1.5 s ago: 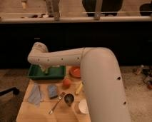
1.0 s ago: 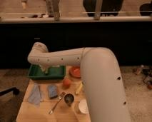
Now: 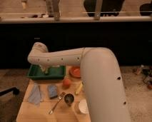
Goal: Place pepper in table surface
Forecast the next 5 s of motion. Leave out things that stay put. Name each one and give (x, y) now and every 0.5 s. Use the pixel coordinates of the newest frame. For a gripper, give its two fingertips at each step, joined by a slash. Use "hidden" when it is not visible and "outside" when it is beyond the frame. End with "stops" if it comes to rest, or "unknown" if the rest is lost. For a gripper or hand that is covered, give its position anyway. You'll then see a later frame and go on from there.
robot's right gripper: (58, 66)/(43, 71) (58, 66)/(43, 71) (58, 66)/(43, 71) (57, 66)/(42, 72) (55, 67)/(40, 72) (55, 68)/(39, 71) (53, 68)/(39, 71) (53, 69)/(38, 71) (53, 69)/(39, 70) (54, 69)/(40, 71) (54, 70)/(40, 72)

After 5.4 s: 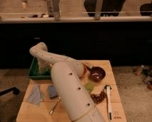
small green pepper: (47, 70) (47, 70) (47, 70) (47, 70) (47, 70) (46, 71) (45, 71) (44, 70) (43, 69) (43, 67) (43, 65)
robot's right gripper: (54, 71)/(40, 74) (53, 72)/(40, 75) (52, 72)/(39, 75) (52, 71)/(39, 75) (51, 72)/(39, 75) (48, 73)/(43, 74) (45, 73)/(45, 74) (45, 72)/(44, 72) (44, 71)/(43, 71) (43, 69)/(42, 69) (43, 67)/(43, 67)

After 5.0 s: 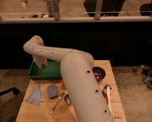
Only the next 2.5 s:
small green pepper: (43, 65) (44, 66) (43, 68) (43, 72) (45, 76) (45, 77)
robot's right gripper: (43, 67)/(43, 67) (44, 67)/(43, 67) (43, 70)/(42, 71) (42, 74)/(41, 75) (44, 78)/(43, 79) (45, 80)/(44, 81)

